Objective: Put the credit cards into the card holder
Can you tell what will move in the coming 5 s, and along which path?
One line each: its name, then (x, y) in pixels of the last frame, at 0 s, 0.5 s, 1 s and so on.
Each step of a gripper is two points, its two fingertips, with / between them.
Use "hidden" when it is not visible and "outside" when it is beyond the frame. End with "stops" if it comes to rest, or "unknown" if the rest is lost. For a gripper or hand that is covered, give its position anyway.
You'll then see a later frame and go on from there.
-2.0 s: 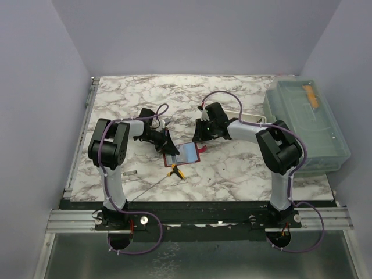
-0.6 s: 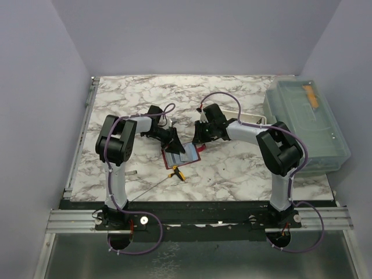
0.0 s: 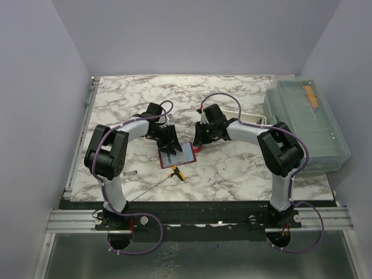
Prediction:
robot's left gripper: (176, 153)/(182, 150) (183, 152)/(189, 150) (181, 150)/(184, 149) (182, 154)/(184, 153) (180, 149)/(185, 147) (177, 148)/(182, 146) (175, 149)/(180, 147) (175, 150)/(180, 148) (174, 148)/(179, 146) (160, 139)/(166, 136) (153, 126)/(163, 123)
robot's right gripper: (194, 145)/(196, 145) (193, 146)/(195, 146) (194, 149)/(198, 148) (194, 151)/(199, 150) (191, 154)/(199, 153) (191, 156)/(200, 154) (192, 155)/(202, 153) (191, 153)/(201, 151) (188, 154)/(198, 152) (177, 151)/(187, 149) (178, 139)/(187, 138)

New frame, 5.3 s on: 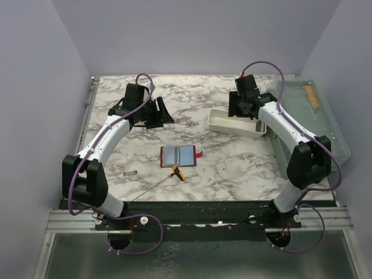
black credit card: (259, 125) (259, 125) (259, 125) (259, 125) (259, 125) (259, 125) (258, 125) (258, 125) (258, 124) (246, 114) (201, 120)
robot's left gripper: (163, 124)/(173, 121) (168, 130)/(178, 127) (168, 130)/(178, 128) (168, 130)/(178, 128) (168, 130)/(178, 128) (168, 130)/(178, 128) (169, 130)/(178, 128) (169, 131)/(179, 129) (169, 132)/(179, 130) (176, 131)/(185, 128) (187, 123)/(191, 117)
robot's right gripper: (230, 114)/(243, 115) (252, 124)/(261, 123) (258, 126)/(266, 125) (262, 125)/(265, 125) (261, 124)/(261, 124) (260, 124)/(260, 124) (258, 120)/(258, 120) (257, 123)/(257, 123) (257, 125)/(257, 125) (251, 107)/(251, 107) (203, 120)/(203, 120)

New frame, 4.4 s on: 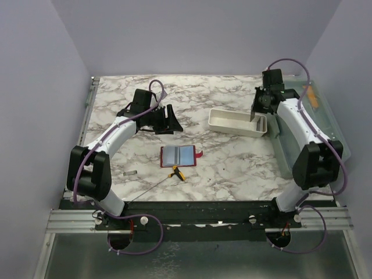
black credit card: (253, 113) (202, 120) (195, 118) (187, 127) (174, 151) (175, 155) (176, 156) (179, 155) (182, 155) (183, 155) (186, 155)
robot's left gripper: (174, 132)/(183, 129) (187, 124)/(191, 118) (187, 119)/(188, 117) (184, 121)/(184, 121) (172, 151)/(172, 151) (172, 156)/(172, 156) (174, 155)/(174, 155) (176, 153)/(176, 153) (179, 154)/(179, 154) (177, 157)/(183, 154) (182, 156)/(189, 154)
robot's right gripper: (254, 111)/(254, 111) (206, 119)/(206, 119) (196, 118)/(196, 118) (194, 121)/(196, 122) (191, 141)/(196, 142) (192, 151)/(193, 152) stops

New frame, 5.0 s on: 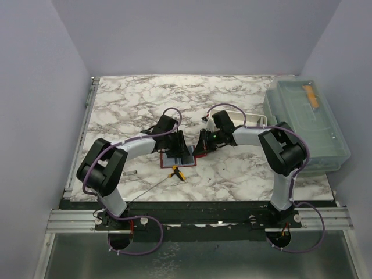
red card holder: (178, 156) (178, 156) (180, 155) (181, 155) (187, 153) (183, 155) (183, 154) (183, 154) (183, 154) (189, 154) (196, 153)
robot's left gripper: (182, 156)/(189, 154) (181, 155)/(189, 152) (167, 143)/(179, 137) (161, 153)/(173, 144) (176, 146)/(184, 137) (192, 151)/(200, 143) (164, 143)/(174, 133) (166, 153)/(176, 141) (162, 153)/(173, 142) (173, 152)/(182, 144) (189, 150)/(198, 144)
robot's right gripper: (193, 154)/(194, 154) (194, 154)/(195, 154) (195, 154)/(197, 154) (195, 154)/(197, 154) (194, 153)/(196, 154) (203, 145)/(210, 146) (200, 148)/(210, 150) (199, 151)/(209, 152) (199, 151)/(209, 152) (198, 151)/(209, 153) (202, 151)/(213, 153)

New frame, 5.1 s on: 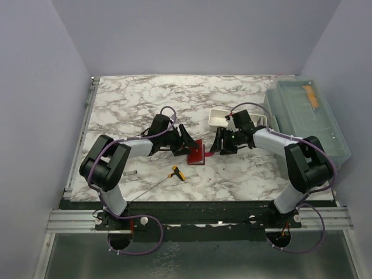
robot's left gripper: (191, 151)/(198, 145) (195, 152)/(196, 151) (195, 152)/(196, 151) (195, 152)/(196, 152) (196, 153)/(197, 152) (196, 153)/(197, 152) (196, 153)/(197, 152) (196, 153)/(197, 152) (196, 153)/(197, 152) (194, 150)/(196, 149) (186, 147)/(190, 145)
robot's right gripper: (210, 151)/(219, 153) (214, 153)/(216, 154) (214, 153)/(214, 153) (210, 150)/(210, 150) (206, 151)/(206, 151) (204, 153)/(204, 153) (203, 154)/(203, 154) (202, 154)/(202, 154) (200, 156)/(200, 156) (199, 158)/(199, 158) (194, 151)/(199, 151)

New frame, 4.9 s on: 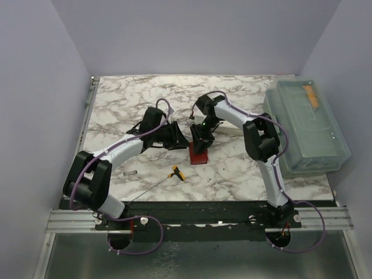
robot's left gripper: (186, 146)/(190, 145) (186, 147)/(192, 144) (195, 140)/(195, 139) (197, 141)/(197, 141) stops
robot's right gripper: (195, 153)/(199, 154) (201, 142)/(209, 141) (202, 139)/(206, 139) (204, 142)/(207, 142) (206, 143)/(206, 143) (204, 145)/(206, 144) (205, 144)/(207, 143) (206, 144)/(207, 144) (208, 145)/(208, 145) (209, 145)/(209, 145) (205, 147)/(205, 147)

